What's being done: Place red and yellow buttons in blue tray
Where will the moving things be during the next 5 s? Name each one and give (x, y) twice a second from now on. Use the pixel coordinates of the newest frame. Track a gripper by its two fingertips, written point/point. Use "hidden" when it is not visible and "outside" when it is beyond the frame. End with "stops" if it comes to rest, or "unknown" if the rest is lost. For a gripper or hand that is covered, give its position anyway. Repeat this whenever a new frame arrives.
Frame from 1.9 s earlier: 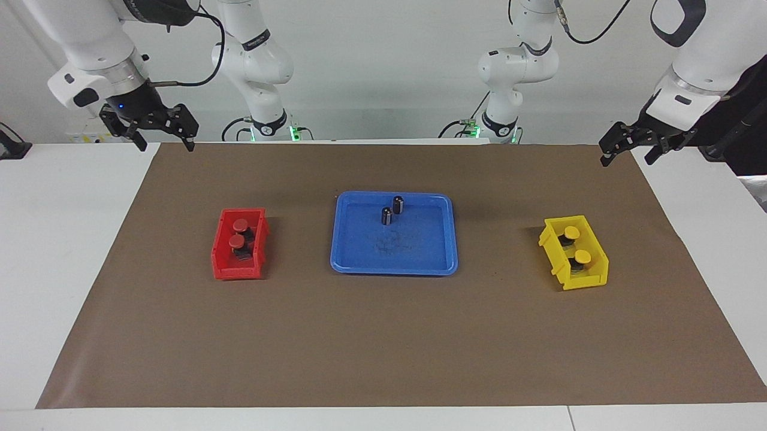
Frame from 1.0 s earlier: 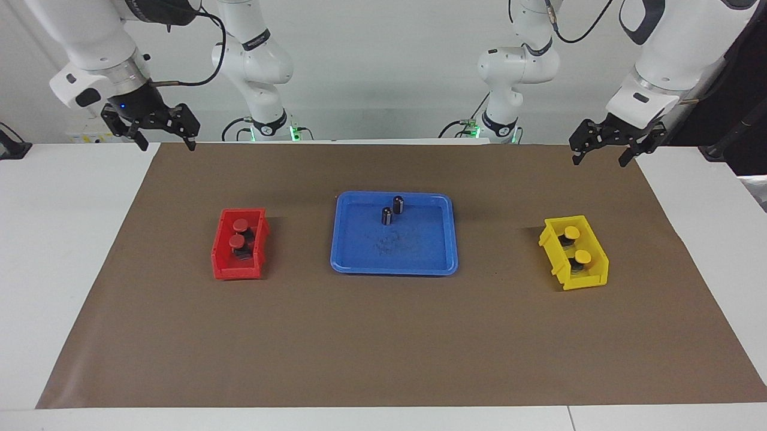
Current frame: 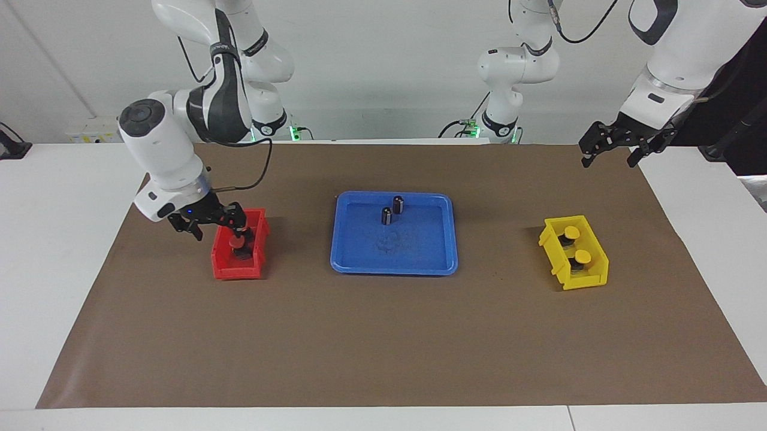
red button: (238, 245) (238, 245) (238, 245) (238, 245) (238, 245) (259, 237) (367, 235) (387, 244) stops
robot's left gripper: (587, 164)/(630, 163) (589, 167)/(631, 164) (589, 168)/(629, 165) (590, 170)/(630, 167) (585, 200)/(621, 196) (578, 234)/(609, 231) (583, 257)/(607, 254) (575, 264)/(599, 261) (572, 263)/(595, 260) (575, 263)/(598, 259) (584, 266)/(598, 264)
robot's right gripper: (199, 237)/(236, 234) (219, 243)/(246, 242) (223, 245)/(248, 243) (227, 245)/(249, 243) (231, 245)/(246, 244) (243, 232)/(261, 232) (367, 233)/(383, 234) (382, 241)/(396, 243) (366, 241)/(392, 245) (246, 220)/(286, 221) (216, 225)/(248, 224)

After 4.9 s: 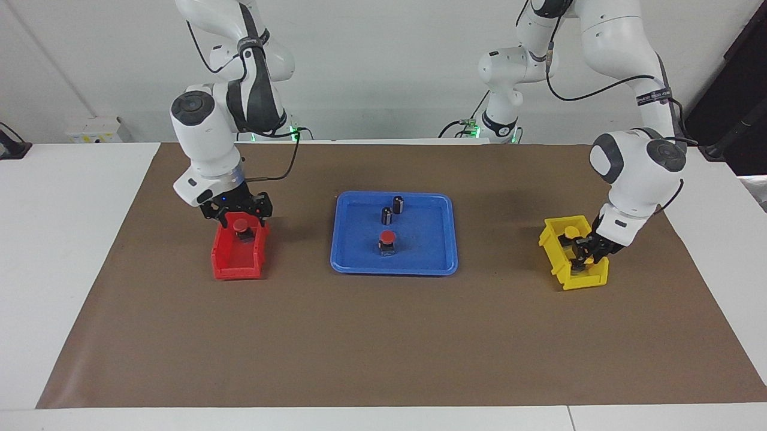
red button: (242, 230) (242, 230) (242, 230) (242, 230) (242, 230) (242, 230) (246, 228) (292, 232) (355, 241) stops
yellow button: (582, 261) (522, 253) (462, 244) (425, 244) (417, 245) stops
robot's left gripper: (581, 265)/(594, 263) (602, 251)/(619, 248) (458, 244)/(472, 240) (419, 246)/(432, 242) (412, 246)/(425, 242) (411, 242)/(441, 232) (515, 229)/(551, 223) (574, 212)/(611, 211) (573, 232)/(599, 231) (568, 238)/(591, 237) (564, 240)/(586, 238)
robot's right gripper: (224, 226)/(259, 225) (223, 226)/(248, 225) (228, 227)/(250, 226) (230, 228)/(251, 226) (231, 227)/(252, 226) (235, 227)/(250, 226) (230, 221)/(245, 219) (308, 226)/(324, 225) (348, 239)/(363, 239) (349, 237)/(363, 237) (338, 238)/(364, 238)

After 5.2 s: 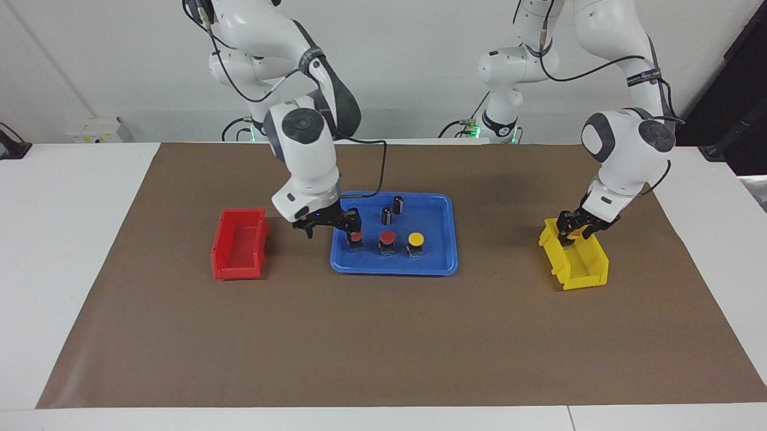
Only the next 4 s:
yellow button: (569, 236) (570, 237) (558, 237) (506, 241) (452, 248) (441, 246) stops
robot's left gripper: (563, 239)/(585, 238) (566, 241)/(579, 240) (585, 231)/(598, 230) (492, 244)/(506, 243) (442, 251)/(456, 251) (433, 246)/(447, 245) (435, 248)/(451, 247) (449, 237)/(482, 234) (545, 197)/(584, 194)
robot's right gripper: (311, 237)/(347, 239) (175, 185)/(218, 190) (122, 165)/(166, 167) stops

